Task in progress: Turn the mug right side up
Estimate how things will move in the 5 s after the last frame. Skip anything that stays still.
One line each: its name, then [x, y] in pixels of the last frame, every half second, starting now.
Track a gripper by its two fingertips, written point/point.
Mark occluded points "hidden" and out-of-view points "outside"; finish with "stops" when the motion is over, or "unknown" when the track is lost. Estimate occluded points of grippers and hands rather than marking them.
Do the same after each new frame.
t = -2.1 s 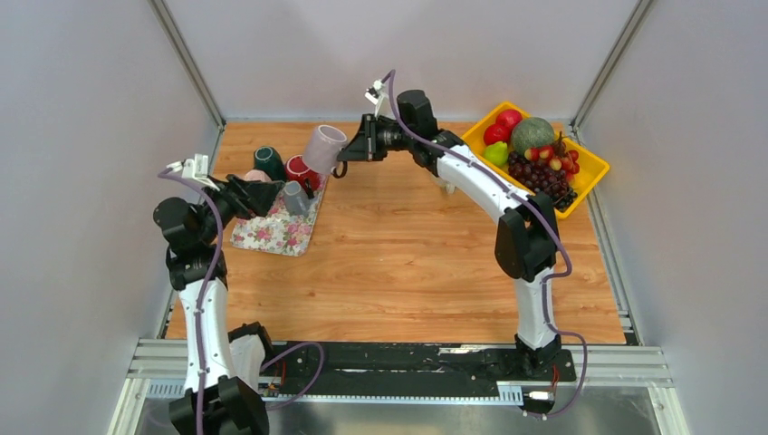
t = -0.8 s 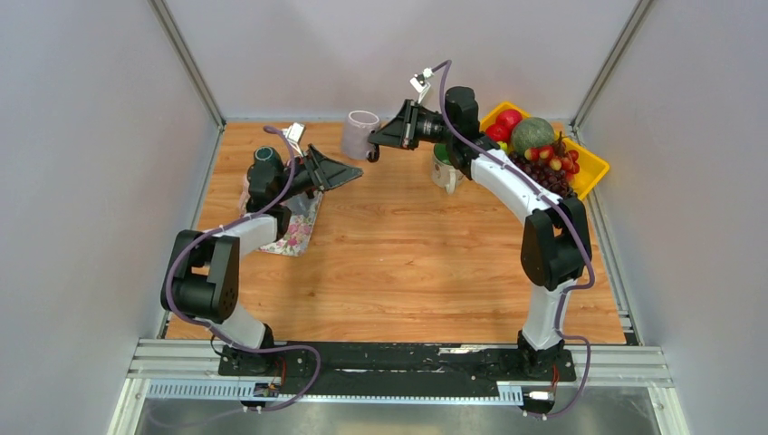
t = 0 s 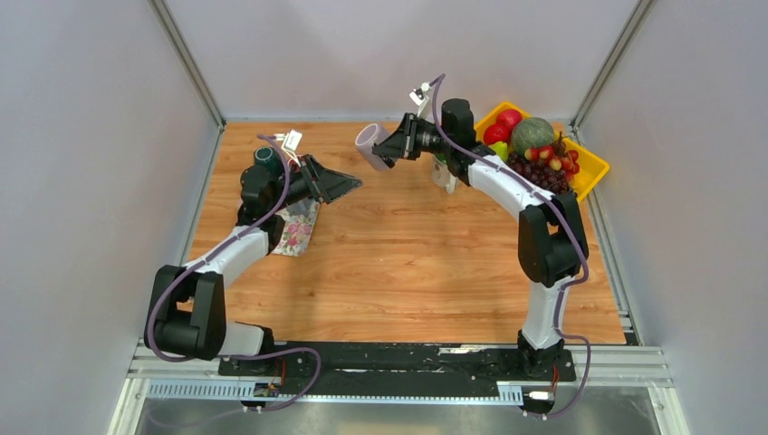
lilac mug with black handle: [374, 145] [371, 185] [363, 200] [361, 207] [364, 209] stops
robot's left gripper: [355, 178]/[362, 181] [339, 173]/[347, 177] [337, 172]/[345, 177] [336, 174]/[344, 180] [336, 176]/[343, 182] [336, 177]/[343, 183] [335, 179]/[343, 185] [333, 179]/[342, 187] stops
robot's right gripper: [374, 150]/[374, 150] [372, 186]/[373, 187] [366, 203]/[366, 203] [363, 212]/[364, 212] [366, 216]/[367, 216] [369, 220]/[371, 220] [375, 215]/[383, 213] [370, 227]/[384, 220] [359, 215]/[375, 207] [367, 223]/[382, 215] [358, 227]/[375, 219]

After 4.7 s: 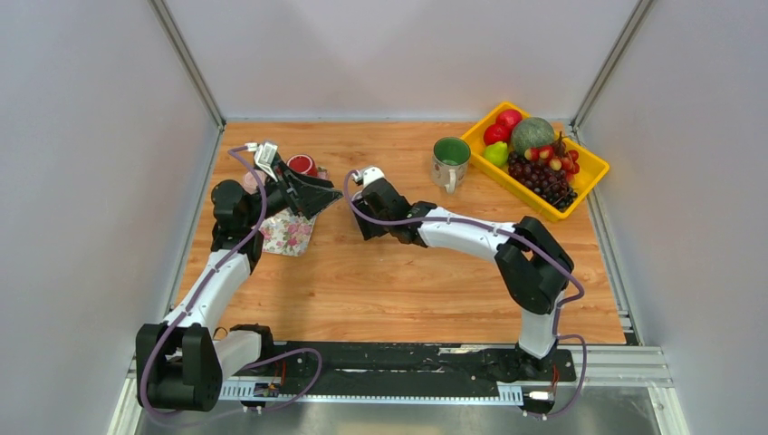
lilac mug with black handle: [368, 211] [368, 210] [367, 208] [368, 197] [368, 186] [369, 175] [369, 164] [370, 153] [371, 142] stops
robot's left gripper: [331, 182]/[341, 191] [331, 184]/[341, 193] [331, 184]/[341, 193] [331, 184]/[341, 193] [331, 185]/[341, 194] [331, 185]/[341, 194] [331, 186]/[341, 195] [331, 187]/[340, 195] [333, 192]/[342, 196] [348, 194]/[352, 192] [360, 168]/[361, 169]
robot's right gripper: [363, 227]/[380, 219] [361, 224]/[376, 217] [371, 217]/[383, 212] [371, 220]/[380, 215] [371, 213]/[375, 212] [372, 211]/[373, 210] [370, 208]/[372, 207] [380, 192]/[382, 192] [383, 157]/[384, 158] [377, 143]/[377, 144] [377, 142]/[377, 142]

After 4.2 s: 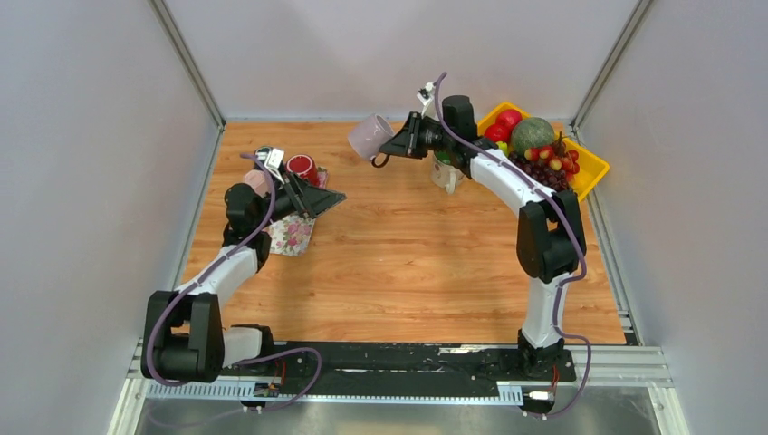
lilac mug with black handle: [371, 138] [369, 139] [368, 140] [366, 141] [365, 141] [364, 142] [362, 143] [361, 144] stops
robot's left gripper: [337, 193]/[345, 194] [354, 188]/[356, 186] [362, 164]/[363, 165] [364, 162]/[365, 162] [363, 163]/[364, 163] [362, 165]/[362, 165] [359, 166]/[359, 166] stops
robot's right gripper: [382, 149]/[383, 150] [377, 141]/[377, 141] [376, 146]/[376, 146] [368, 153]/[368, 153] [366, 159]/[366, 159] [362, 166]/[361, 166] stops

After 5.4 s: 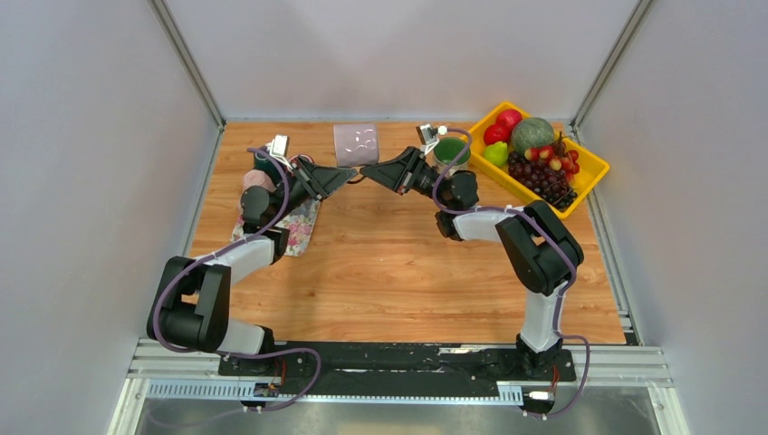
robot's left gripper: [354, 169]/[354, 168] [353, 169]/[353, 168] [350, 168]/[351, 167] [349, 167]/[349, 167] [347, 167]/[347, 167] [347, 170]/[348, 170] [344, 171]/[345, 171] [341, 169]/[342, 169] [335, 163]/[338, 163] [350, 170]/[352, 171] [364, 163]/[367, 163]
robot's right gripper: [361, 170]/[361, 170] [360, 171]/[360, 171] [357, 173]/[357, 172] [355, 172]/[355, 172] [351, 179]/[351, 176] [345, 200]/[343, 191] [362, 204]/[363, 189] [407, 188]/[416, 163] [453, 179]/[476, 155] [478, 181]/[510, 166] [497, 184]/[532, 175]

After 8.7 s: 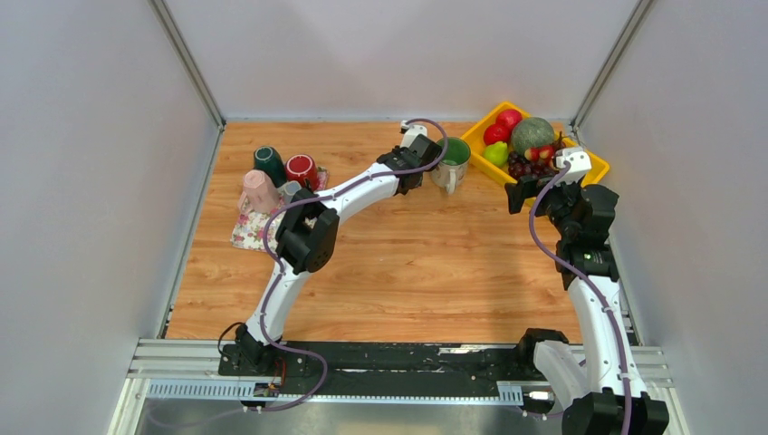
robot's left gripper: [400, 176]/[408, 177] [388, 183]/[410, 186] [354, 163]/[383, 165] [272, 171]/[305, 175] [235, 191]/[263, 204] [230, 193]/[252, 209] [229, 185]/[245, 198] [236, 189]/[248, 201] [242, 192]/[250, 201] stops
robot's right gripper: [506, 184]/[542, 176] [505, 184]/[542, 176] [504, 185]/[539, 177] [498, 191]/[532, 179] [492, 196]/[525, 180] [490, 199]/[522, 181] stops

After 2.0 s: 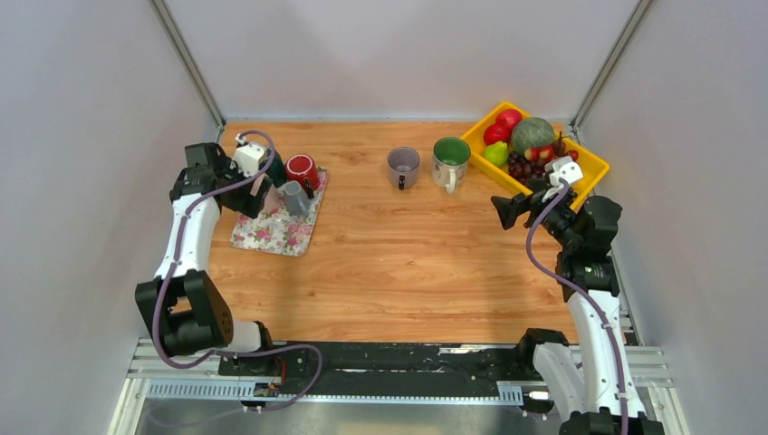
pink mug: [259, 191] [259, 191] [259, 191] [259, 191] [259, 191] [259, 191] [259, 191] [255, 188] [253, 182] [263, 157] [301, 144]
robot's left gripper: [235, 192]/[263, 206] [229, 193]/[251, 209] [229, 185]/[245, 197] [237, 189]/[248, 201] [242, 192]/[250, 201] [247, 196]/[249, 199] [245, 196]/[248, 198] [238, 193]/[240, 195] [238, 189]/[241, 192] [248, 169]/[251, 171] [296, 154]/[298, 157]
robot's right gripper: [492, 196]/[525, 180] [490, 199]/[521, 181] [488, 200]/[519, 182] [487, 201]/[518, 182] [487, 201]/[518, 182] [487, 201]/[517, 182] [486, 201]/[516, 182] [486, 202]/[516, 183] [485, 203]/[514, 183] [481, 208]/[509, 187] [478, 213]/[503, 188]

